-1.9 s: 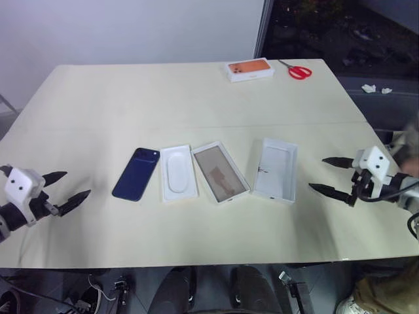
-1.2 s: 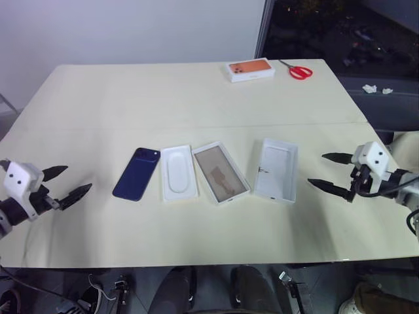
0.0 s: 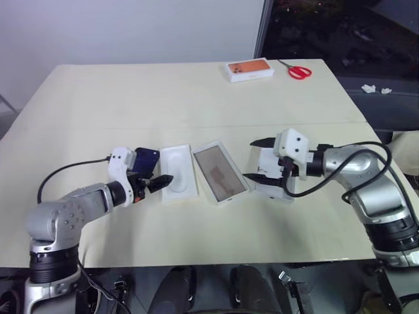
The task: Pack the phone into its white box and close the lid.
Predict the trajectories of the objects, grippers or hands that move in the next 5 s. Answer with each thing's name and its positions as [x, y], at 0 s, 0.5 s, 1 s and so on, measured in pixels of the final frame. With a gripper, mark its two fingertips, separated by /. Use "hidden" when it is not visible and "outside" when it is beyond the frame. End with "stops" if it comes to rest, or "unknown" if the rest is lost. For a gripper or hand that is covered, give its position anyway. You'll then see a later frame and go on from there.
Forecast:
white insert tray: [179, 173] [179, 173] [187, 173] [188, 171] [180, 166] [172, 158] [170, 156] [167, 143] [196, 153] [211, 163] [212, 165]
white box base: [221, 173] [221, 173] [224, 173] [226, 173] [227, 172] [227, 171] [230, 168] [211, 162] [211, 165] stops
left gripper: [154, 175]/[174, 177] [164, 171]/[180, 164] [168, 181]/[179, 173] [168, 177]/[175, 172] [164, 168]/[167, 166] [156, 159]/[158, 157] [154, 157]/[156, 155] [151, 145]/[154, 143] [180, 154]/[183, 152] [191, 157]/[197, 151] [168, 150]/[183, 151]
right gripper: [249, 145]/[242, 174] [248, 144]/[241, 174] [247, 145]/[239, 175] [247, 146]/[240, 176] [244, 157]/[238, 184] [232, 188]/[232, 200] [227, 192]/[226, 196] [207, 184]/[206, 188] [233, 164]/[230, 180] [242, 153]/[237, 172] [220, 151]/[215, 166]

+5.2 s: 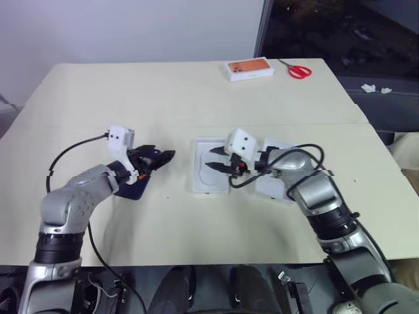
dark blue phone: [136, 174] [136, 174] [135, 174] [132, 175] [130, 175] [131, 176] [139, 178] [151, 181] stops
left gripper: [156, 147]/[175, 152] [141, 139]/[161, 149] [133, 145]/[153, 152] [117, 157]/[132, 157] [115, 171]/[120, 167] [122, 172]/[128, 167] [134, 176]/[141, 170] [141, 178]/[147, 172] [144, 179]/[150, 174] [145, 181]/[151, 176] [148, 184]/[155, 179]
right gripper: [209, 150]/[204, 164] [202, 169]/[200, 171] [198, 160]/[197, 163] [183, 154]/[182, 156] [154, 167]/[153, 169] [147, 177]/[146, 180] [149, 176]/[147, 180] [155, 174]/[154, 177] [169, 170]/[168, 172] [168, 179]/[167, 182] [162, 182]/[161, 185]

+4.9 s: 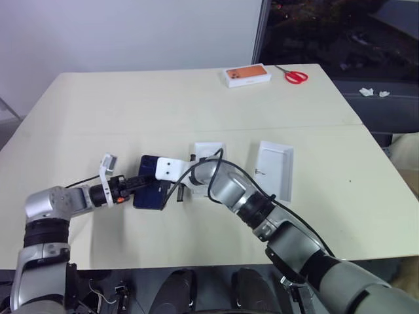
dark blue phone: [152, 183] [152, 185] [150, 182] [143, 179] [142, 178] [143, 176] [143, 172] [143, 168] [146, 168] [156, 168] [177, 170]
white insert tray: [209, 168] [206, 169] [206, 169] [206, 169] [206, 167] [202, 169] [194, 174] [186, 178] [186, 176] stops
white box base: [209, 169] [206, 170] [206, 170] [206, 170] [206, 169] [202, 171] [194, 175] [186, 179] [186, 177] stops
left gripper: [148, 183]/[155, 177] [149, 190]/[155, 186] [148, 188]/[152, 184] [143, 182]/[146, 178] [142, 181]/[145, 177] [143, 179]/[146, 175] [143, 176]/[146, 172] [143, 173]/[146, 169] [146, 173]/[149, 169] [155, 173]/[158, 169] [176, 173]/[180, 170]
right gripper: [162, 182]/[161, 185] [161, 183]/[160, 186] [161, 183]/[160, 186] [189, 166]/[184, 183] [202, 180]/[200, 196] [199, 189]/[197, 199] [191, 193]/[189, 204] [183, 198]/[182, 209] [187, 185]/[186, 204] [208, 164]/[204, 188] [216, 164]/[211, 186]

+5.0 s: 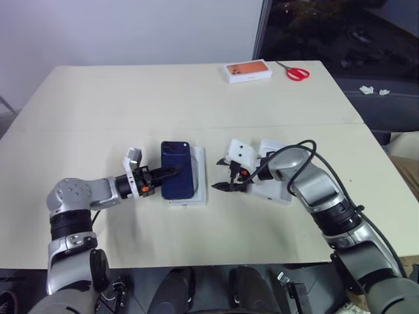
dark blue phone: [177, 170] [177, 171] [190, 174] [189, 174] [189, 176] [195, 176] [211, 175] [227, 175] [233, 173] [239, 172] [238, 172]
white insert tray: [187, 175] [187, 175] [189, 176] [189, 176] [189, 176] [195, 176] [211, 176] [226, 175] [233, 174] [239, 173] [238, 172]
white box base: [187, 176] [187, 176] [189, 177] [189, 177] [189, 177] [195, 177] [211, 177] [226, 177] [233, 175] [239, 173] [238, 173]
white box lid with blue phone picture: [274, 171] [274, 171] [274, 171] [274, 171] [274, 171] [277, 172] [286, 175] [289, 176] stops
left gripper: [176, 173]/[180, 170] [176, 173]/[185, 162] [178, 175]/[189, 162] [167, 169]/[176, 158] [154, 168]/[161, 163] [164, 175]/[167, 173] [190, 170]/[193, 168] [209, 167]/[211, 165] [214, 165]/[216, 163] [219, 163]/[221, 161] [210, 160]/[212, 159]
right gripper: [216, 164]/[211, 186] [215, 163]/[209, 184] [212, 163]/[206, 184] [213, 163]/[207, 184] [212, 164]/[208, 178] [218, 166]/[217, 168] [233, 166]/[231, 168] [247, 164]/[245, 166] [251, 163]/[250, 165] [255, 162]/[254, 164] [257, 163]/[256, 165]

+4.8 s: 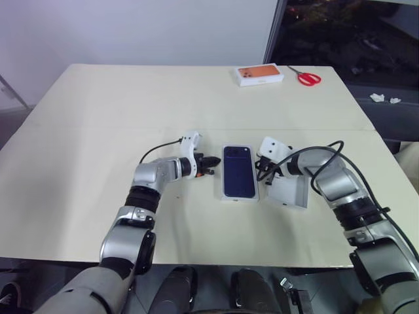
white box lid with blue phone picture: [290, 175] [296, 175] [299, 176] [299, 175] [296, 174] [295, 174] [295, 174] [268, 148] [242, 121] [209, 127] [194, 155]
left gripper: [219, 162]/[221, 160] [196, 158]/[199, 157] [172, 151]/[182, 159] [163, 146]/[179, 158] [164, 144]/[181, 155] [164, 142]/[182, 153] [165, 142]/[183, 152] [164, 140]/[182, 150] [163, 138]/[181, 148] [162, 135]/[180, 144] [163, 141]/[181, 150]
right gripper: [256, 162]/[255, 165] [260, 164]/[258, 166] [279, 156]/[265, 164] [287, 156]/[264, 163] [283, 161]/[260, 165] [278, 165]/[258, 169] [270, 172]/[263, 175] [251, 151]/[245, 150] [232, 129]/[228, 126] [205, 133]/[201, 129] [187, 149]/[182, 144]

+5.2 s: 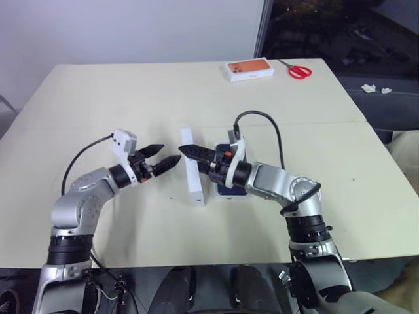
white box base: [233, 171] [233, 171] [233, 171] [234, 171] [236, 171] [237, 172] [241, 173] stops
white box lid with blue phone picture: [193, 167] [198, 167] [216, 171] [218, 172] [224, 171] [233, 169] [240, 169] [242, 169] [242, 170] stops
left gripper: [164, 145]/[181, 156] [188, 164]/[191, 165] [202, 156]/[205, 157] [191, 175]/[193, 176] [198, 176]/[201, 177] [210, 173]/[212, 174] [218, 170]/[220, 171] [218, 170]/[220, 170] [217, 170]/[219, 171] [218, 161]/[220, 162] [232, 166]/[234, 166]
right gripper: [184, 154]/[178, 148] [208, 139]/[201, 132] [237, 132]/[224, 144] [241, 150]/[236, 155] [245, 159]/[243, 161] [252, 162]/[251, 164] [259, 164]/[258, 166] [262, 164]/[261, 166] [264, 164]/[263, 166] [263, 149]/[261, 151] [255, 160]/[253, 162]

